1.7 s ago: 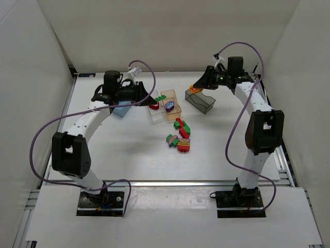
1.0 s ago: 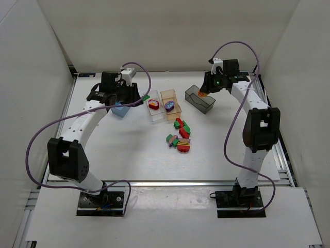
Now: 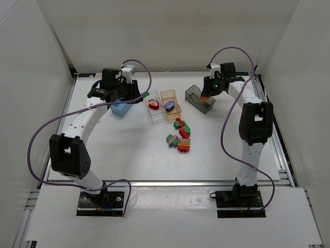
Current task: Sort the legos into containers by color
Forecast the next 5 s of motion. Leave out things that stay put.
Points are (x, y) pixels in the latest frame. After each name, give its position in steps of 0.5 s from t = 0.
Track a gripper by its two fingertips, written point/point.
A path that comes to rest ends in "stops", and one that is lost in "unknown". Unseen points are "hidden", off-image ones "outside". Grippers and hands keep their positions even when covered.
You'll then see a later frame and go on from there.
flat green lego plate: (145, 95) (135, 90) (130, 93) (124, 103) (123, 103) hidden hidden hidden hidden (123, 103) (123, 103)
flat green lego plate: (187, 127) (187, 127) (187, 127) (187, 127) (187, 127) hidden (187, 127) hidden (192, 115) (182, 115) (174, 116)
green lego brick: (187, 130) (187, 130) (187, 130) (187, 130) (187, 130) (187, 130) (187, 130) (188, 130) (194, 121) (186, 119) (178, 118)
red lego brick: (184, 133) (184, 133) (184, 133) (184, 133) (184, 133) (184, 133) (184, 133) (185, 133) (193, 126) (187, 124) (180, 123)
robot's left gripper: (137, 98)/(142, 99) (128, 93)/(133, 94) (123, 96)/(128, 96) (116, 96)/(130, 96) (121, 85)/(135, 88) (123, 99)/(136, 102) (122, 98)/(135, 102) (121, 99)/(134, 102) (134, 103)/(142, 104) (154, 104)/(157, 102) (161, 112)/(163, 108)
robot's right gripper: (202, 95)/(206, 94) (197, 91)/(208, 88) (199, 86)/(211, 82) (197, 90)/(208, 86) (184, 127)/(187, 119) (183, 136)/(192, 127) (182, 133)/(191, 125) (183, 133)/(188, 128) (191, 129)/(195, 123) (184, 128)/(184, 118) (180, 125)/(177, 115)

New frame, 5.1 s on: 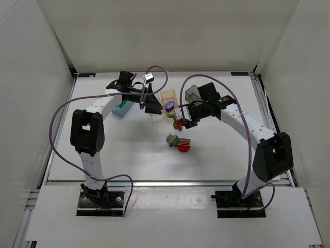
flat green lego plate: (172, 116) (167, 118) hidden hidden (163, 111) (157, 101) (156, 97) (156, 96) (158, 96) stops
green lego brick: (176, 118) hidden hidden hidden (168, 112) (164, 100) (162, 97) (161, 96) (163, 97) (165, 99) (166, 99)
red lego brick: (179, 122) (174, 123) (173, 123) (173, 123) (171, 115) (169, 103) (167, 99) (166, 98) (167, 100) (169, 103) (168, 103)
robot's left gripper: (162, 113)/(163, 108) (166, 119)/(169, 119) (164, 122)/(166, 122) (164, 123)/(166, 123) (160, 118)/(162, 119) (158, 107)/(157, 109) (154, 103)/(154, 104) (155, 103)/(155, 104) (158, 105)/(157, 106) (158, 103)/(158, 104) (158, 102)/(157, 103)
robot's right gripper: (180, 125)/(177, 115) (175, 126)/(171, 116) (174, 126)/(169, 116) (174, 126)/(169, 116) (179, 117)/(182, 98) (187, 95)/(189, 97) (179, 95)/(176, 94) (173, 100)/(172, 98) (169, 98)/(168, 97) (168, 101)/(167, 100) (168, 103)/(167, 102)

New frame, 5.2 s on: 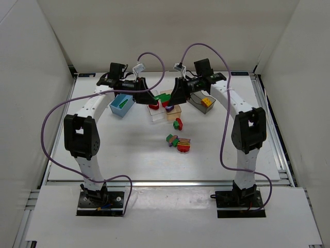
flat green lego plate: (160, 97) (156, 88) (153, 84) (146, 87) (125, 91) (124, 96) (122, 100) (121, 105) stops
green lego brick: (166, 98) (165, 102) (168, 104) (192, 97) (190, 96) (182, 97) (174, 98) (166, 100) (164, 99) (162, 96) (155, 88)
red lego brick: (168, 102) (167, 107) (170, 109) (193, 101) (192, 100) (184, 102) (176, 103) (168, 105) (165, 104) (165, 104) (166, 111)
robot's left gripper: (158, 102)/(158, 103) (157, 98)/(156, 100) (151, 91)/(151, 92) (138, 91)/(143, 91) (121, 94)/(127, 94) (117, 102)/(128, 102) (137, 84)/(142, 85) (153, 90)/(153, 90) (158, 94)/(158, 96) (164, 100)/(164, 101) (163, 99)/(164, 101)
robot's right gripper: (167, 104)/(166, 103) (166, 108)/(165, 107) (169, 111)/(169, 109) (192, 103)/(194, 101) (191, 102)/(193, 100) (189, 102)/(190, 100) (181, 103)/(182, 100) (167, 107)/(167, 103) (163, 106)/(163, 104) stops

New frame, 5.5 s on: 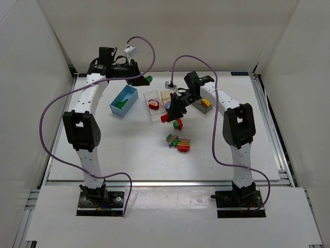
green lego brick: (148, 80) (128, 94) (123, 100) (120, 104) stops
red lego brick: (166, 118) (172, 106) (172, 99) (169, 98) (163, 103) (156, 108) stops
robot's left gripper: (148, 81)/(150, 83) (125, 95)/(130, 96) (119, 99)/(125, 100) (115, 87)/(128, 87) (112, 70)/(125, 69) (112, 75)/(125, 74) (116, 82)/(129, 82) (121, 87)/(135, 88) (118, 89)/(134, 91) stops
robot's right gripper: (167, 120)/(166, 118) (172, 110)/(173, 107) (172, 104)/(173, 101) (167, 95)/(169, 92) (154, 107)/(156, 104) (155, 109)/(160, 101) (164, 109)/(170, 100) (188, 138)/(194, 133) (181, 129)/(188, 124) (177, 127)/(184, 123) (178, 128)/(183, 125)

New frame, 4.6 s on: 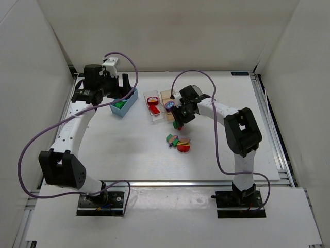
small green lego brick: (176, 125) (176, 124) (176, 124) (178, 122) (173, 114) (169, 108) (166, 108) (164, 108) (163, 107) stops
curved red lego brick: (179, 123) hidden (178, 123) (179, 118) (175, 111) (170, 105) (168, 105) (166, 104) (165, 104) (164, 106) (164, 106)
robot's left gripper: (118, 89)/(133, 91) (118, 90)/(133, 93) (127, 99)/(139, 103) (141, 106)/(148, 110) (156, 113)/(160, 113) (158, 113)/(162, 110) (159, 107)/(163, 106) (162, 109)/(165, 107) (163, 108)/(165, 107) (160, 109)/(161, 108) (161, 109)/(160, 110)
robot's right gripper: (177, 127)/(184, 123) (179, 128)/(182, 126) (179, 129)/(182, 127) (181, 127)/(183, 124) (176, 119)/(178, 116) (173, 112)/(175, 109) (169, 113)/(172, 110) (167, 112)/(169, 109) (165, 113)/(170, 107) (179, 112)/(185, 103) (180, 105)/(178, 105)

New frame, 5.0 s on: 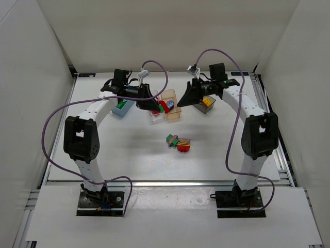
small green lego brick: (161, 109) (166, 109) (167, 108) (155, 110) (131, 97) (121, 95) (122, 94) (124, 95) (126, 99) hidden hidden
curved red lego brick: (164, 106) (169, 107) (171, 106) (172, 100) (158, 98) (160, 108) (160, 109) stops
robot's left gripper: (161, 108)/(161, 110) (167, 109)/(166, 111) (167, 107)/(167, 109) (156, 114)/(156, 115) (127, 95)/(132, 96) (118, 94)/(123, 94) (120, 93)/(125, 93) (121, 94)/(127, 94) (121, 91)/(129, 91) (131, 92)/(138, 94) (132, 104)/(138, 106)
robot's right gripper: (179, 105)/(177, 105) (172, 106)/(170, 106) (170, 106)/(168, 107) (181, 98)/(181, 98) (156, 98)/(159, 97) (157, 108)/(161, 106) (153, 109)/(160, 104) (165, 93)/(173, 86) (180, 119)/(186, 110) (194, 146)/(192, 133) (192, 144)/(186, 130)

